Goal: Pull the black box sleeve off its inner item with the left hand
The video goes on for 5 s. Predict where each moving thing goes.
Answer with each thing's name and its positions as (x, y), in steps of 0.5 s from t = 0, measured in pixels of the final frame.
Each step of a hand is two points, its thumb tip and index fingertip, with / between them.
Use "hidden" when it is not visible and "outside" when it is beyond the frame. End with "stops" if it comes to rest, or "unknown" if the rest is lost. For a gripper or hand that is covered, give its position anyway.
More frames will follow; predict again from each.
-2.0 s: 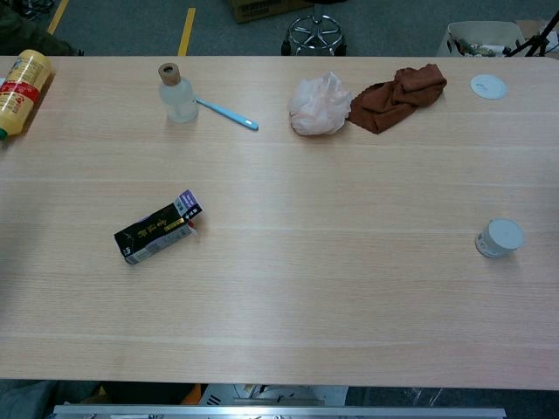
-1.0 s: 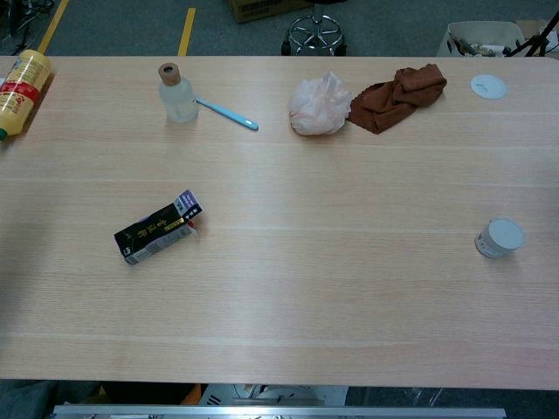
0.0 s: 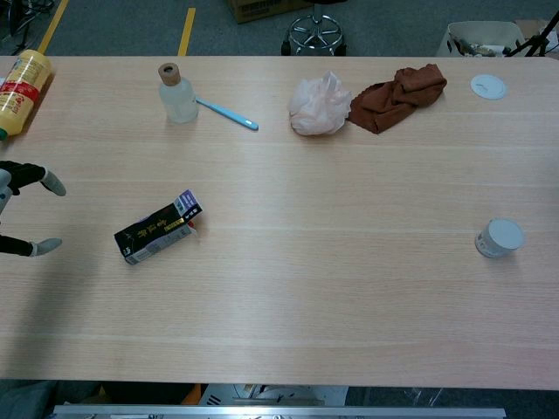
left robot hand: (59, 242)/(63, 193) (91, 259)/(96, 210) (105, 263)/(106, 215) (113, 265)/(114, 219) (115, 267)/(118, 219) (128, 264)/(130, 218) (132, 261)/(135, 215) (126, 254)/(130, 208) (120, 248)/(124, 203) stops

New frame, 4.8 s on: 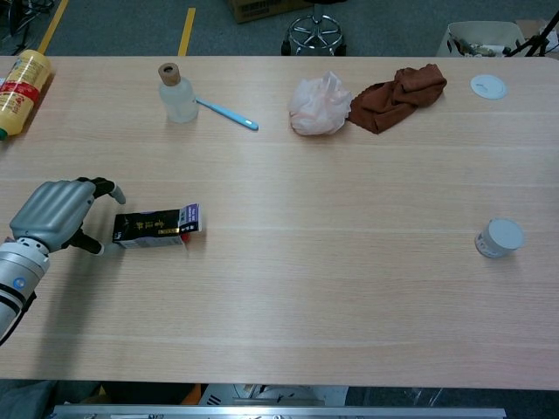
black cardboard box sleeve: (156, 227) (156, 227) (156, 227) (158, 228) (159, 223) (148, 213) (136, 204) (128, 195) (123, 181) (116, 165) (117, 176)
black bottle with red cap: (158, 231) (158, 231) (158, 231) (159, 231) (162, 227) hidden hidden hidden (157, 189) (174, 190) (176, 193)
left robot hand: (121, 246)/(123, 202) (123, 248)/(128, 206) (122, 247)/(123, 213) (123, 247)/(122, 214) (122, 241)/(122, 208) (110, 231)/(114, 195) (99, 221)/(104, 182) (93, 213)/(100, 174) (86, 199)/(95, 158) (74, 184)/(82, 141) (77, 183)/(86, 133)

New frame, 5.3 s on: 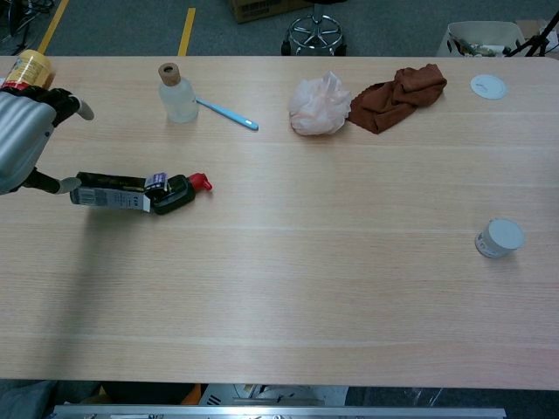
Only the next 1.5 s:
black cardboard box sleeve: (116, 191) (98, 195) stops
left robot hand: (79, 182)/(91, 118) (65, 164)/(69, 98) (39, 151)/(35, 91) (17, 153)/(14, 93)

